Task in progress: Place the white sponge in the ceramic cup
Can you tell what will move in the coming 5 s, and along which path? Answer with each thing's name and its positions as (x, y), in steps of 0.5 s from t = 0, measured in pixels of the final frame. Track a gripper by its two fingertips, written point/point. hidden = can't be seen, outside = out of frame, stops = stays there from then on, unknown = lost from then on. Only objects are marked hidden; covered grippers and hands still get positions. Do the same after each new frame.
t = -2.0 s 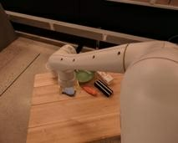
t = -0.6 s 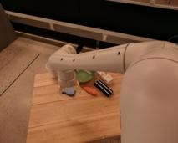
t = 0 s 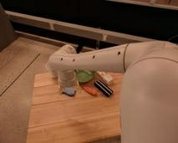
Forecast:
robot's right gripper: (61, 94)/(79, 92) (57, 85)/(74, 82) (48, 78)/(65, 71) (54, 78)/(70, 72) (51, 77)/(65, 70) (51, 81)/(65, 76) (52, 81)/(65, 74) (53, 85)/(65, 78) (56, 90)/(67, 83) (61, 93)/(73, 87) (63, 95)/(71, 91)

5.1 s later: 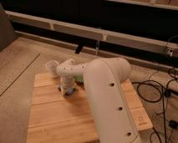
blue-grey sponge: (66, 90) (63, 89) (55, 80) (43, 78) (44, 71) (44, 65) (45, 59) (45, 54) (47, 56) (48, 61) (49, 61)
robot's right gripper: (64, 94)/(70, 91) (65, 91)/(65, 91) (59, 83)/(60, 82) (47, 80)/(48, 79) (46, 68)/(47, 67) (49, 62)/(50, 62) (50, 60)/(51, 59) (50, 55)/(51, 55) (50, 58)/(51, 57) (51, 62)/(52, 61) (53, 64)/(54, 63)

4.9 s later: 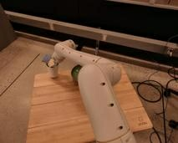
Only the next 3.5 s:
blue-grey sponge: (50, 61) (47, 61) (45, 61) (46, 62) (46, 62) (45, 63) (48, 63) (49, 65)
robot's right gripper: (53, 64)/(54, 63) (50, 63)/(50, 62) (48, 61)/(49, 61) (49, 62)/(49, 61) (50, 64)/(50, 63) (45, 68)/(50, 64) (46, 70)/(57, 62) (45, 69)/(56, 61)

